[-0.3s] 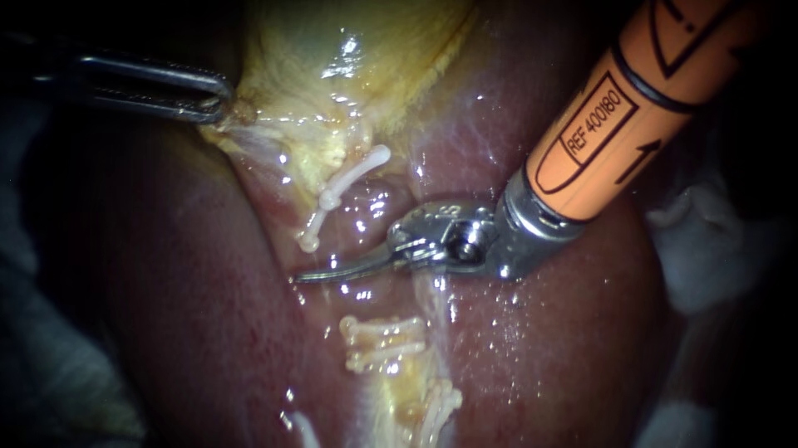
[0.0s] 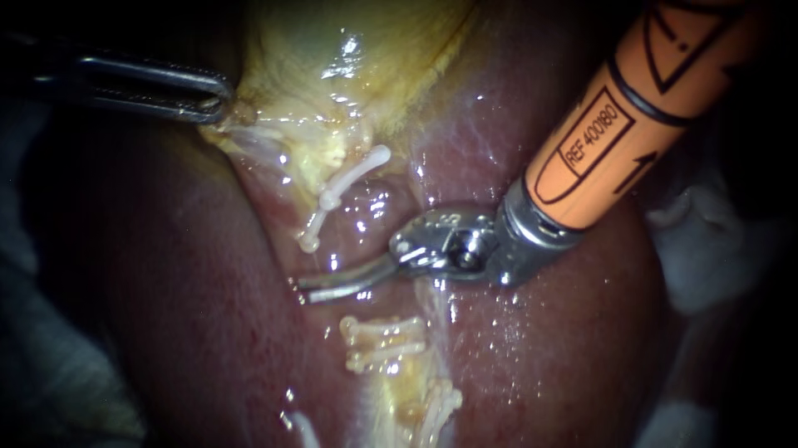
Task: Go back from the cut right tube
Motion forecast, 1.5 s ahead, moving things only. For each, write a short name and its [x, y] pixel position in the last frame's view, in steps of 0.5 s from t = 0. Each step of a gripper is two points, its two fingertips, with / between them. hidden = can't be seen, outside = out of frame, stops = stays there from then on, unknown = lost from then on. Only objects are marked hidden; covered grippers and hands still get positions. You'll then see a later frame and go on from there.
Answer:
right gripper (curved scissors): [297, 284]/[302, 300] [299, 284]/[320, 337] [374, 219]/[388, 296] [461, 227]/[474, 307]

